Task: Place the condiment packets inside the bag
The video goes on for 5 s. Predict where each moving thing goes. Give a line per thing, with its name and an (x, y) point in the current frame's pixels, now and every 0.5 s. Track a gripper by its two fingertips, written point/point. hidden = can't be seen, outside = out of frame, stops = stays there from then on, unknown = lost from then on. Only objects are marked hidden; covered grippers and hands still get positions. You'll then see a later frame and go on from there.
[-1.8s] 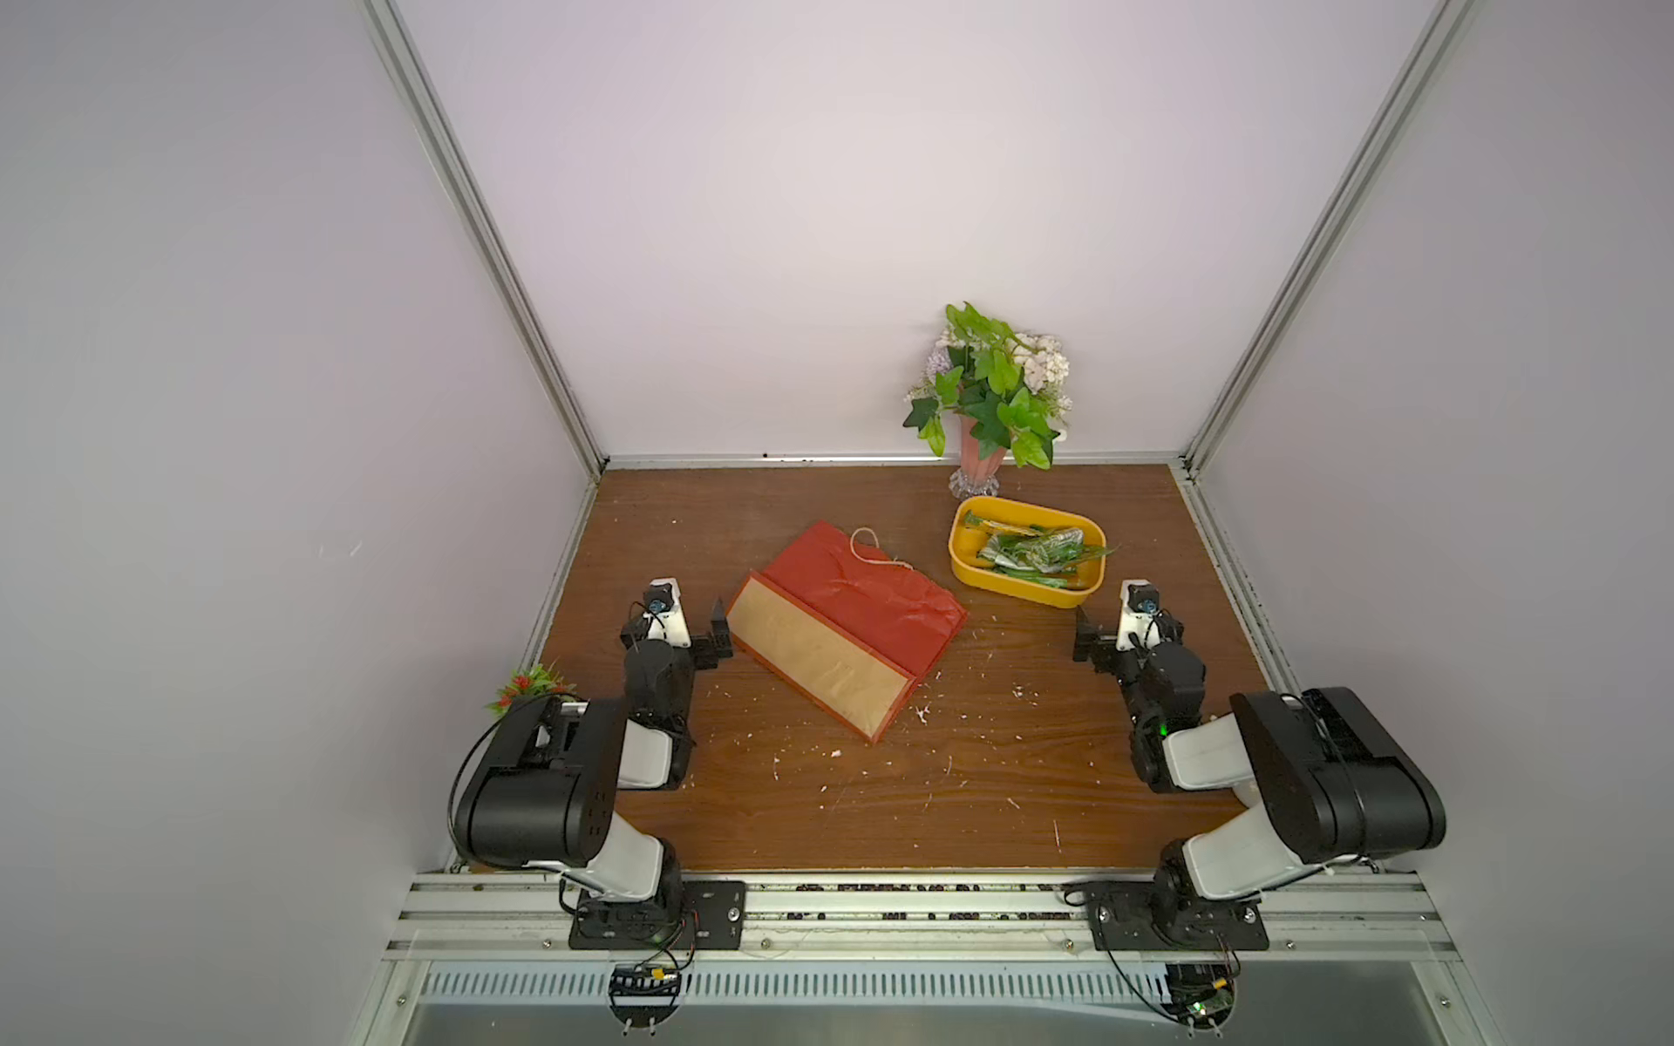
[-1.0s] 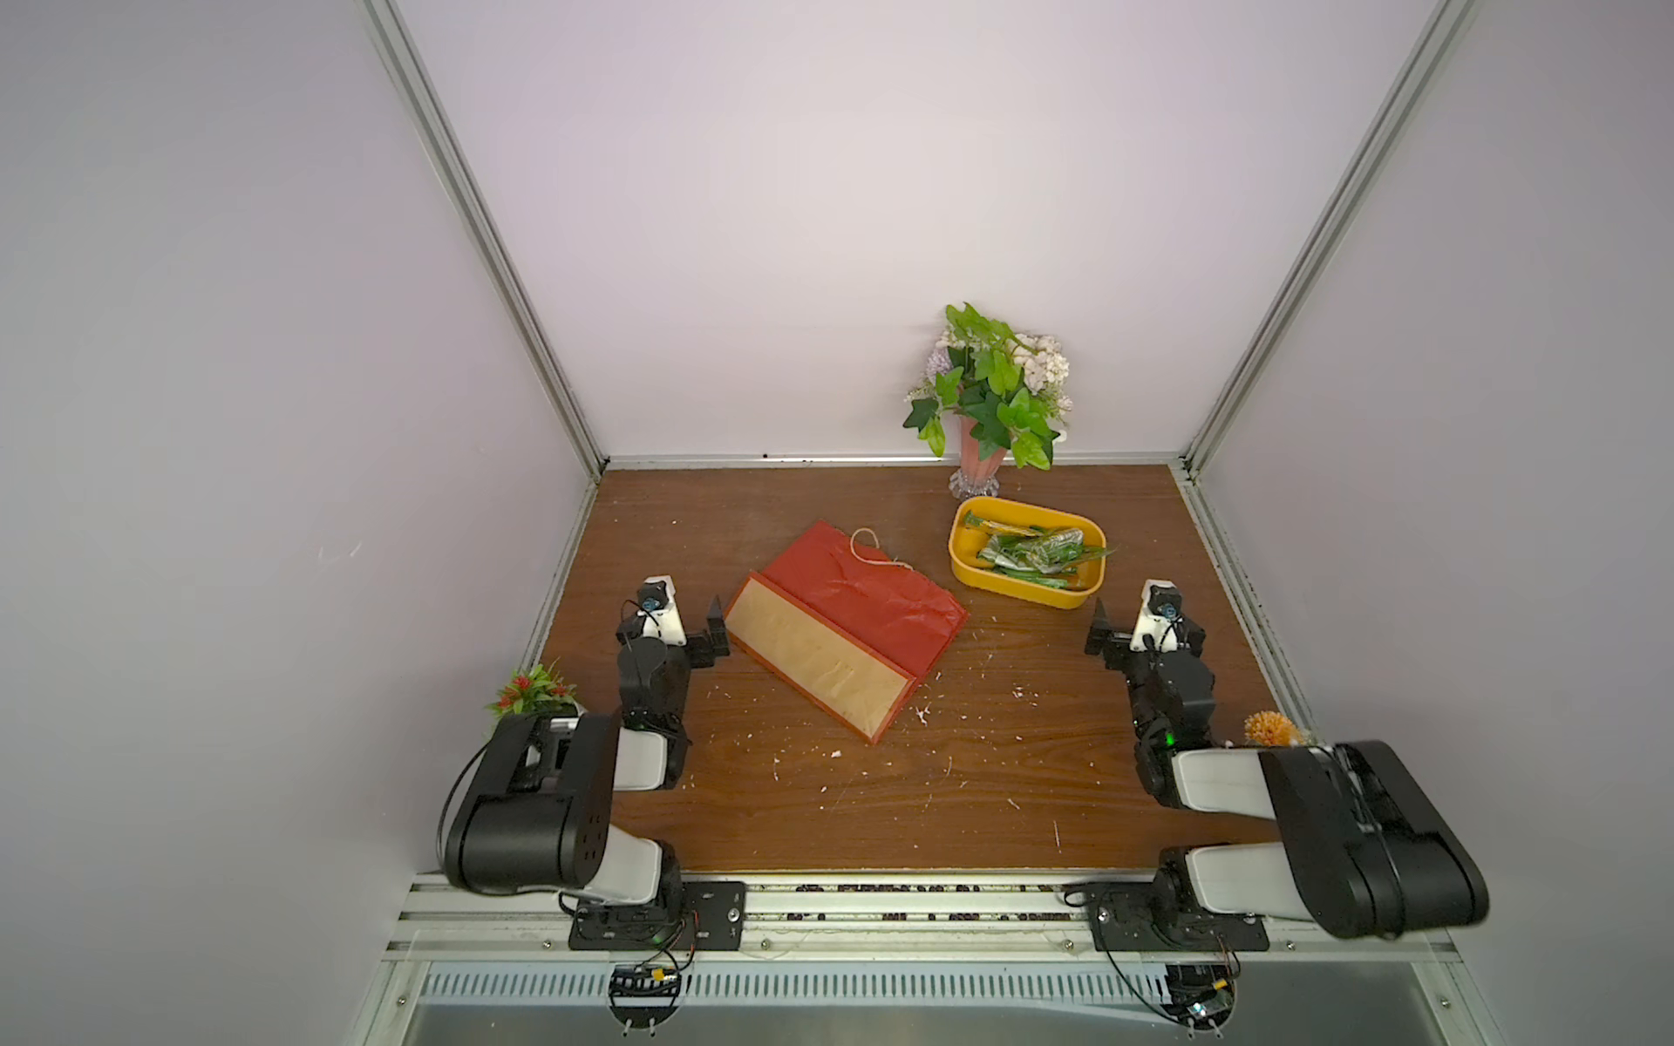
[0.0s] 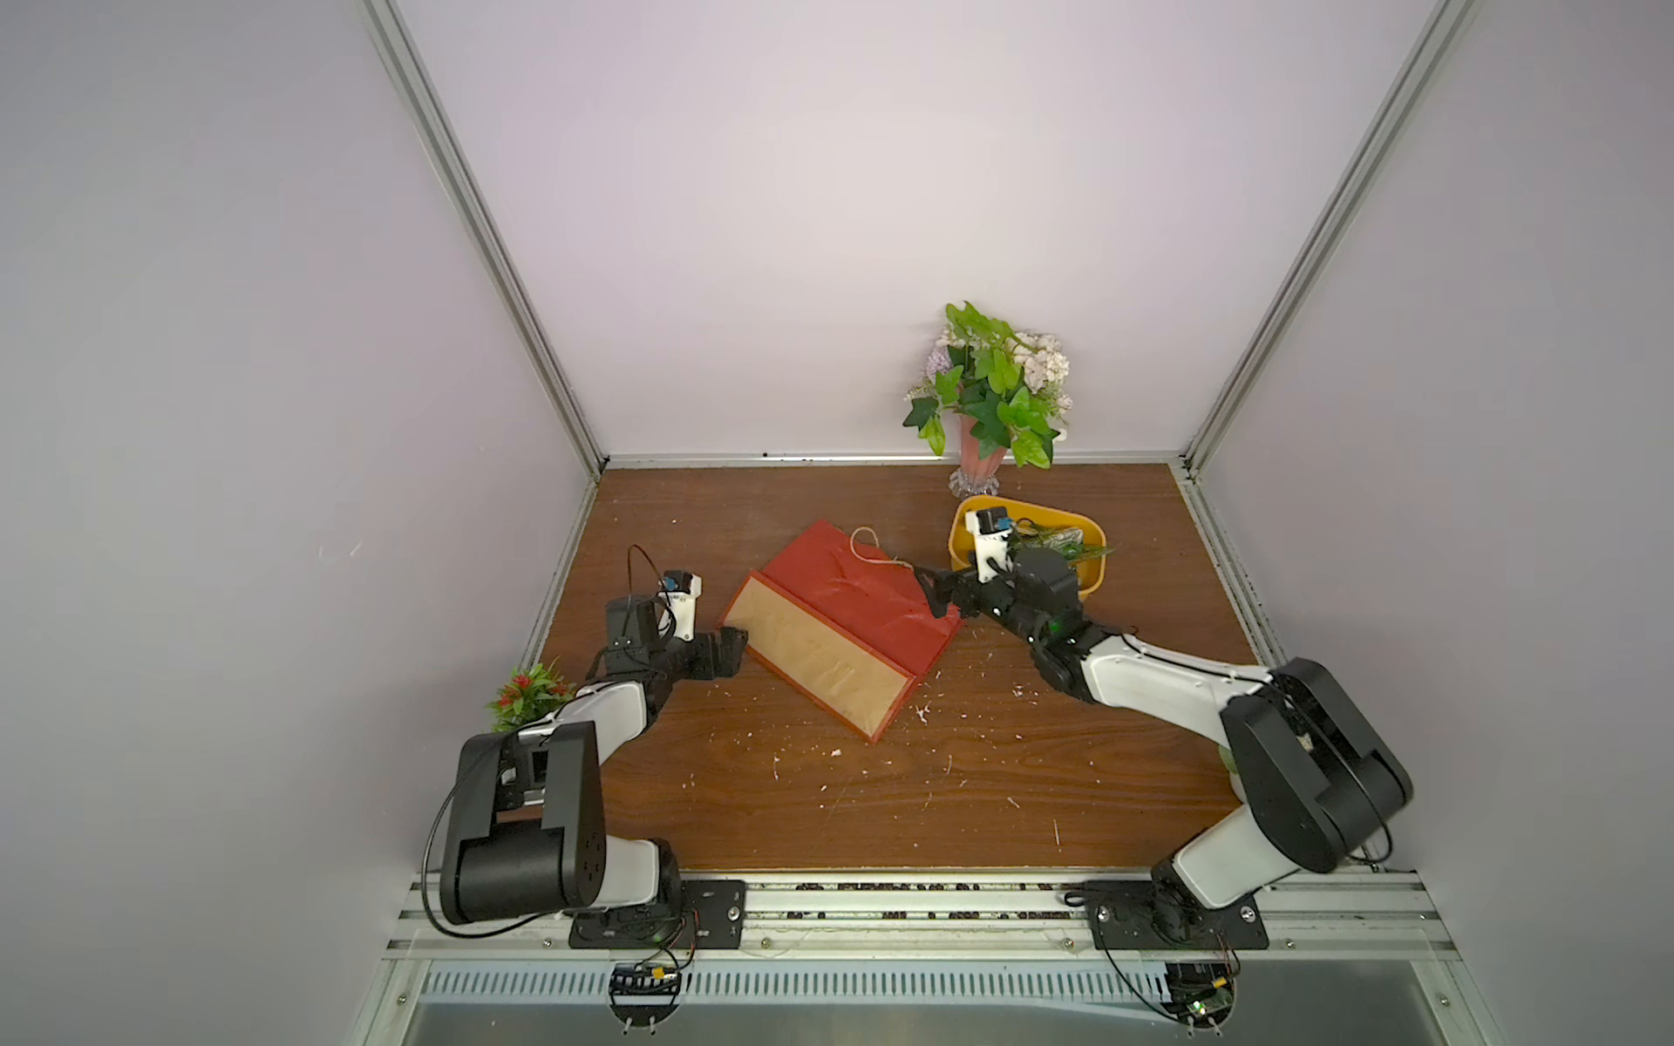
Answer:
red paper bag: (845, 625) (845, 625) (845, 625) (845, 625) (882, 613) (916, 596) (905, 641) (887, 652) (907, 661) (892, 657) (882, 639)
robot's left gripper: (691, 633)/(746, 635) (692, 633)/(745, 635) (697, 630)/(749, 635) (706, 630)/(756, 639) (723, 619)/(767, 638) (762, 569)/(802, 611) (785, 553)/(825, 602) (825, 576)/(863, 630) (824, 570)/(861, 624) (810, 583)/(847, 623) (809, 592)/(817, 600)
robot's right gripper: (914, 569)/(960, 553) (831, 576)/(875, 550) (838, 555)/(867, 538) (861, 542)/(861, 542) (872, 498)/(872, 498) (870, 502)/(870, 502) (849, 572)/(849, 572) (867, 546)/(867, 546) (868, 532)/(868, 532) (856, 525)/(856, 525) (840, 518)/(840, 518)

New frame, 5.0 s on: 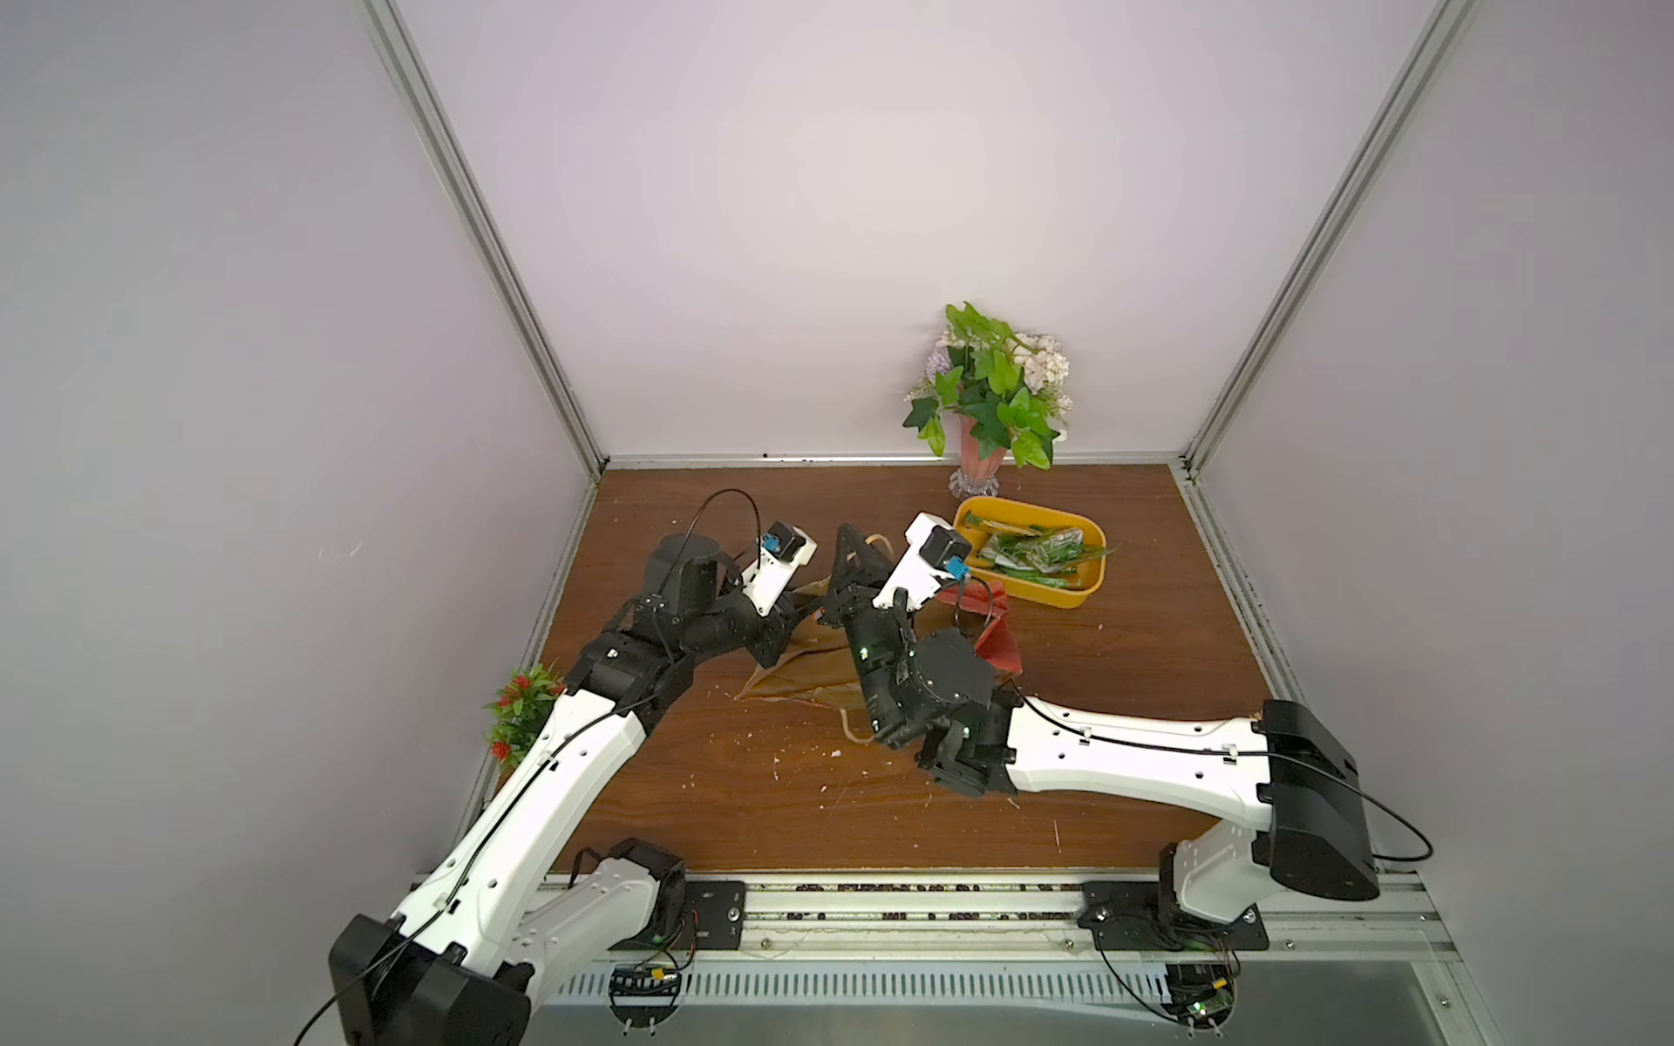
red paper bag: (884, 643) (860, 575) (842, 532) (837, 531) (839, 540) (808, 540) (802, 564) (815, 576) (829, 583) (836, 609) (847, 616)
robot's left gripper: (809, 593)/(817, 600) (780, 556)/(782, 556) (773, 546)/(774, 546) (772, 550)/(773, 550) (733, 541)/(796, 554) (737, 500)/(808, 522) (756, 526)/(780, 532) (754, 513)/(757, 514) (762, 551)/(765, 553) (728, 577)/(730, 579) (757, 535)/(792, 565)
robot's right gripper: (842, 520)/(842, 520) (855, 516)/(922, 524) (876, 546)/(919, 558) (812, 537)/(852, 551) (853, 548)/(853, 548) (826, 517)/(826, 517) (823, 542)/(823, 542) (859, 520)/(859, 520) (876, 538)/(876, 538) (907, 578)/(907, 578) (907, 584)/(907, 584)

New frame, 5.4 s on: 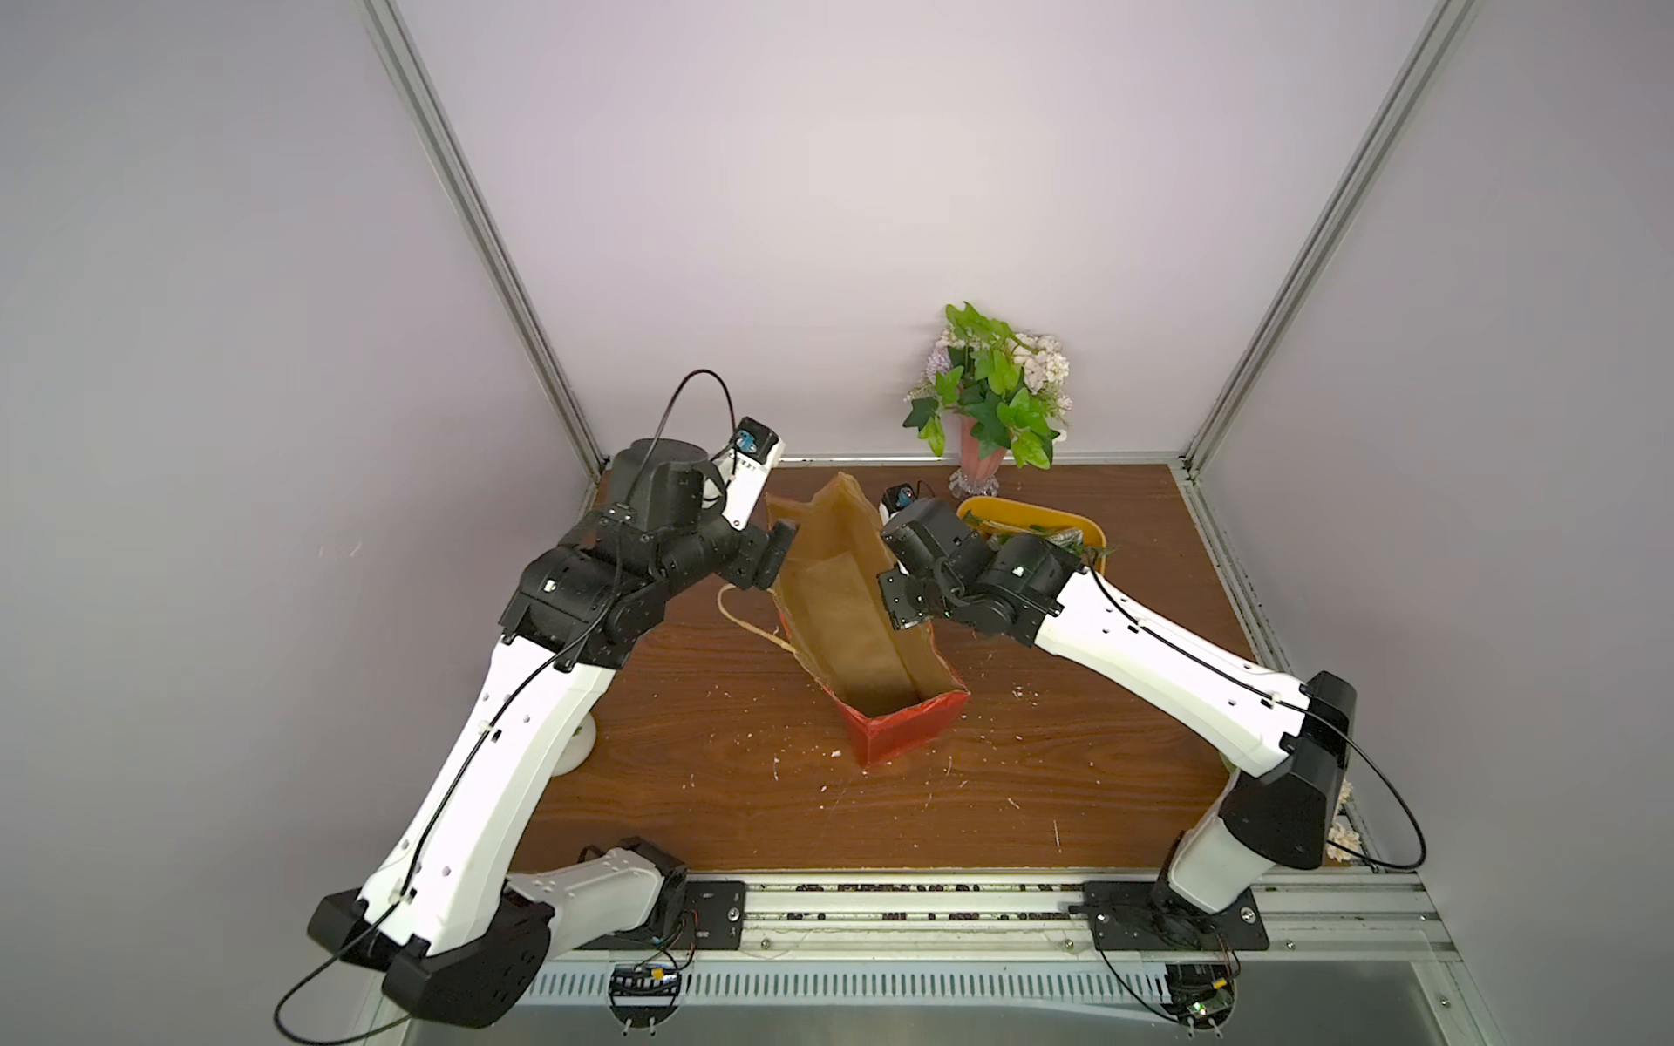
red paper bag: (861, 617) (828, 599) (829, 597) (833, 605) stops
robot's left gripper: (735, 493)/(795, 528) (645, 481)/(711, 500) (606, 488)/(670, 500) (621, 536)/(678, 540) (643, 569)/(704, 574) (666, 606)/(720, 606) (689, 615)/(739, 616) stops
robot's right gripper: (897, 579)/(897, 579) (858, 539)/(858, 539) (845, 547)/(845, 547) (875, 562)/(882, 563) (857, 528)/(910, 531) (964, 515)/(1027, 518) (1086, 573)/(1137, 607) (1081, 552)/(1108, 578) (1074, 547)/(1088, 562) (1083, 552)/(1083, 552) (1100, 525)/(1100, 525)

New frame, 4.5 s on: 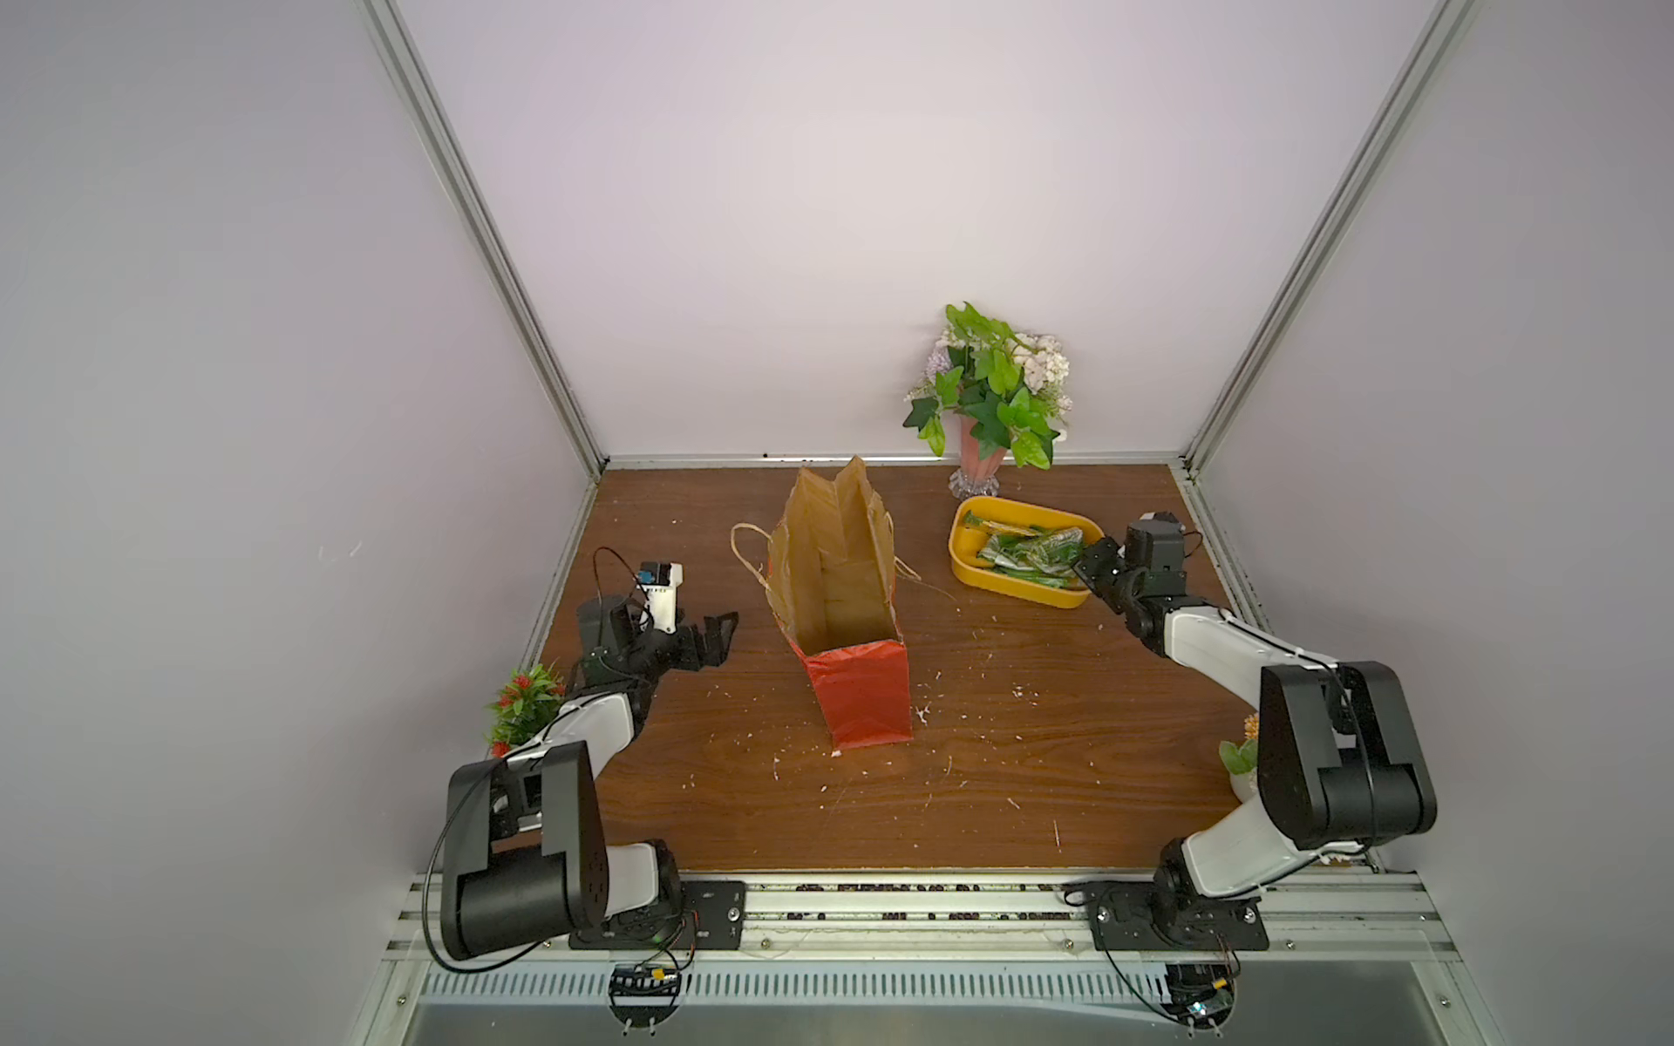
green condiment packet: (1046, 549) (1066, 542) (1080, 521) (1030, 500) (900, 509) (830, 554) (840, 612) (865, 631) stops
robot's right gripper: (1082, 552)/(1082, 552) (1100, 526)/(1100, 526) (1118, 517)/(1118, 517) (1030, 473)/(1030, 473) (873, 485)/(873, 485) (840, 525)/(840, 525) (850, 518)/(883, 508) (1051, 508)/(1084, 518) (1061, 542)/(1093, 560) (1054, 535)/(1075, 547) (1066, 538)/(1066, 538)

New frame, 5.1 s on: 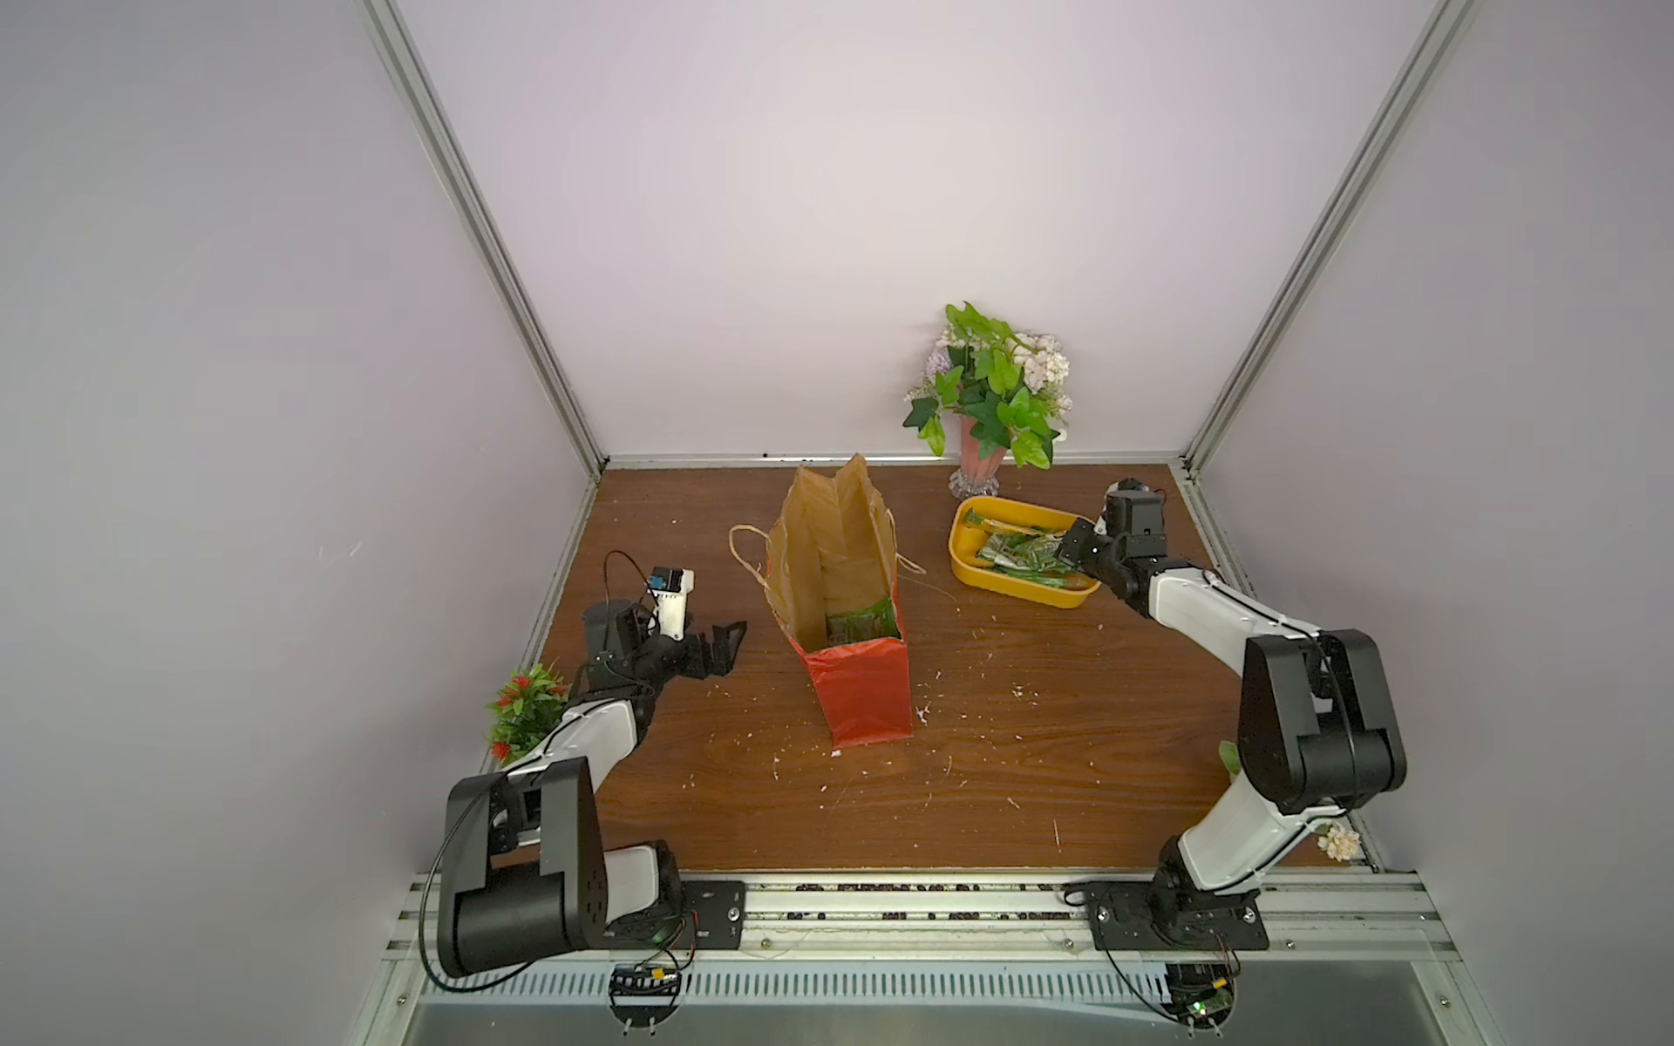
green condiment packet: (1031, 552) (1063, 528) (1019, 523) (901, 542) (852, 575) (853, 615) stops
robot's right gripper: (1068, 538)/(1068, 538) (1106, 507)/(1106, 507) (1056, 513)/(1056, 513) (919, 536)/(919, 536) (874, 550)/(874, 550) (861, 533)/(897, 515) (1004, 537)/(1047, 531) (965, 581)/(1004, 567) (962, 555)/(997, 542) (964, 538)/(995, 528) (973, 532)/(983, 529)

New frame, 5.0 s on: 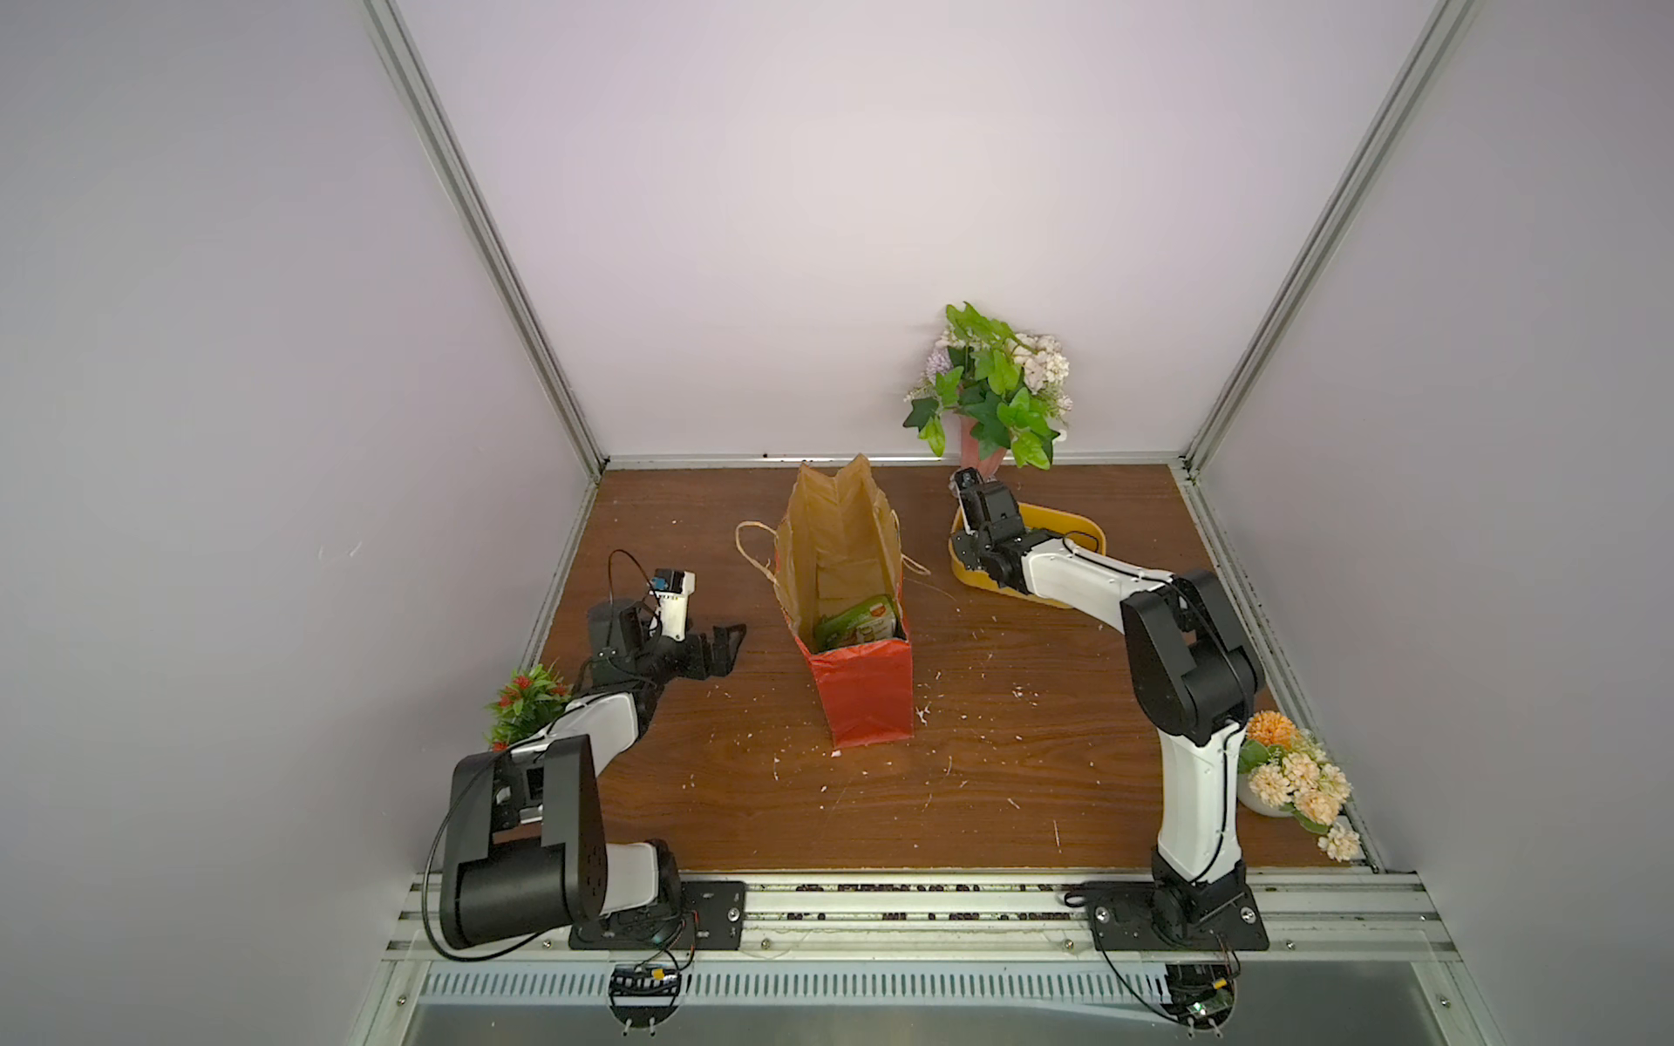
yellow and green condiment packet: (1015, 541) (1020, 528) (1020, 496) (940, 502) (873, 518) (847, 559) (831, 614) stops
robot's right gripper: (973, 532)/(983, 529) (999, 512)/(999, 512) (1030, 487)/(1030, 487) (948, 496)/(948, 496) (875, 508)/(875, 508) (859, 520)/(859, 520) (903, 485)/(943, 472) (1052, 533)/(1104, 553) (1045, 556)/(1090, 586) (1041, 559)/(1079, 589) (1035, 551)/(1067, 578)

